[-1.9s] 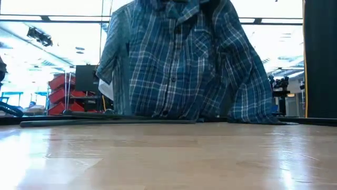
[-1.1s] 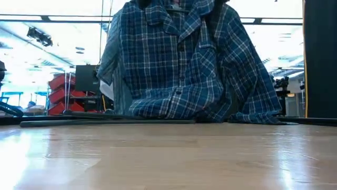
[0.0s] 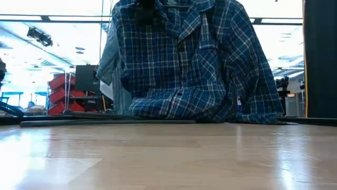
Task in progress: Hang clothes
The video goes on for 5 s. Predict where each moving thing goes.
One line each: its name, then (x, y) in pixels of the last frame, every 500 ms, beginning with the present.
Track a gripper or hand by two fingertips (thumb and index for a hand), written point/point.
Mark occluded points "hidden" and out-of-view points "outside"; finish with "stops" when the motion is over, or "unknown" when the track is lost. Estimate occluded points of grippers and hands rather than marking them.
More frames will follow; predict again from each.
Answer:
blue plaid shirt: (193, 62) (191, 60) (184, 53) (182, 54) (181, 56) (180, 56) (180, 59) (180, 62) (180, 62) (180, 62) (176, 63)
gray clothes hanger: (176, 2) (173, 1) hidden hidden (169, 1) (169, 1) (169, 2) (168, 3) (168, 3) (168, 3) (165, 4)
left gripper: (143, 25)/(148, 24) (144, 23)/(149, 22) (142, 13)/(146, 12) (144, 17)/(148, 16) (147, 26)/(151, 25) (146, 30)/(157, 28) (144, 17)/(154, 16) (141, 2)/(148, 1) (154, 16)/(158, 14) (157, 96)/(163, 92) (154, 93)/(160, 91)
right gripper: outside outside outside outside outside outside outside outside (215, 13)/(220, 14) (203, 93)/(209, 96) (196, 94)/(202, 97)

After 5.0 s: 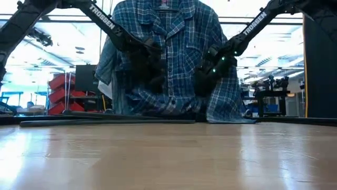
left gripper: (154, 93)/(160, 91) (150, 68)/(155, 65) (146, 71)/(151, 69) (142, 74)/(147, 73) (141, 81)/(146, 80) (145, 86)/(149, 84) (152, 82)/(156, 80) (157, 79)/(161, 77) (161, 77)/(164, 75) (160, 72)/(164, 70) (161, 70)/(164, 68)
right gripper: (196, 94)/(202, 97) (189, 71)/(193, 74) (200, 74)/(205, 76) (212, 76)/(217, 79) (213, 78)/(220, 81) (216, 69)/(224, 90) (217, 74)/(224, 99) (218, 68)/(221, 77) (219, 54)/(221, 58) (223, 48)/(225, 52) (223, 52)/(225, 56)

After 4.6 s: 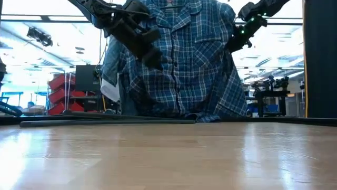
blue plaid shirt: (180, 60) (179, 60) (178, 61) (178, 61) (177, 61) (176, 61) (174, 61) (173, 62) stops
gray clothes hanger: (171, 2) (170, 2) (169, 3) (168, 3) (168, 3) (167, 3) (164, 4) stops
left gripper: (160, 71)/(163, 69) (161, 70)/(164, 68) (162, 69)/(166, 67) (163, 82)/(167, 79) (162, 95)/(166, 93) (156, 99)/(160, 97) (148, 100)/(152, 98) (153, 99)/(157, 97) (153, 90)/(158, 88) (150, 86)/(155, 84) (149, 90)/(153, 88)
right gripper: (224, 47)/(226, 52) (223, 53)/(225, 57) (221, 59)/(223, 62) (224, 62)/(226, 65) (224, 67)/(226, 70) (209, 85)/(212, 87) (192, 90)/(196, 93) (193, 90)/(197, 93) (200, 83)/(204, 85) (200, 80)/(204, 83) (211, 81)/(215, 84)
hand on the left: outside outside outside outside outside outside outside (31, 40)/(37, 29) (33, 9)/(85, 26) (45, 2)/(85, 10) (60, 3)/(84, 3)
hand on the right: outside outside outside outside outside outside outside (305, 20)/(309, 37) (321, 6)/(311, 20) (323, 4)/(313, 17) outside

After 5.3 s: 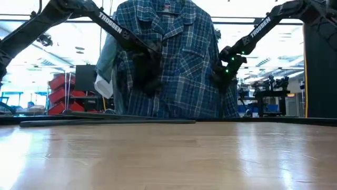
gray clothes hanger: (120, 116) (120, 116) (120, 116) (120, 116) (120, 116) (120, 116) (120, 116) (120, 116) (124, 113) (135, 106) (145, 100)
left gripper: (148, 97)/(153, 96) (151, 83)/(156, 81) (158, 65)/(162, 63) (161, 43)/(164, 41) (143, 44)/(147, 42) (113, 69)/(117, 67) (92, 88)/(99, 85) (86, 102)/(96, 98) (87, 111)/(96, 109) (94, 103)/(101, 101) (101, 95)/(105, 93)
right gripper: (217, 88)/(222, 90) (222, 67)/(224, 69) (224, 45)/(225, 48) (222, 31)/(223, 35) (222, 31)/(223, 34) (222, 31)/(223, 34) (221, 29)/(222, 32) (219, 24)/(220, 27) stops

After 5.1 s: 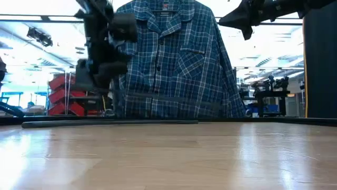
gray clothes hanger: (147, 98) hidden hidden hidden hidden (165, 1) stops
left gripper: (102, 94)/(106, 91) outside outside outside (131, 2)/(134, 1) (130, 8)/(134, 6) (130, 12)/(135, 10) outside (104, 36)/(113, 40) (76, 96)/(81, 92) (71, 120)/(73, 116)
right gripper: (219, 22)/(220, 24) (216, 13)/(218, 14) (214, 4)/(216, 4) (216, 0)/(217, 0) (218, 0)/(220, 0) (217, 0)/(218, 0) (217, 1)/(218, 3) (214, 15)/(215, 19) (196, 51)/(198, 54) (183, 59)/(185, 62) (181, 56)/(182, 60)

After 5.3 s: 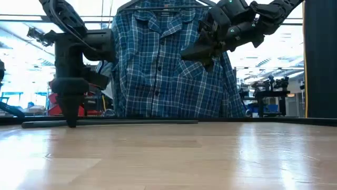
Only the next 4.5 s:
gray clothes hanger: (110, 122) (118, 115) (125, 110) (128, 113) (131, 117) (132, 120) (132, 121) (132, 121) (134, 119) (144, 109)
left gripper: (72, 128)/(73, 124) (78, 117)/(80, 114) (85, 107)/(87, 104) (92, 95)/(95, 93) (99, 83)/(103, 83) (99, 98)/(103, 96) (97, 119)/(101, 116) (98, 123)/(100, 119) (99, 123)/(101, 120) (100, 111)/(104, 108)
right gripper: (180, 55)/(182, 59) (192, 57)/(193, 61) (202, 63)/(204, 67) (207, 80)/(208, 89) (211, 97)/(213, 110) (208, 95)/(211, 108) (203, 88)/(206, 101) (202, 87)/(204, 99) (202, 86)/(203, 97) (203, 86)/(204, 96)

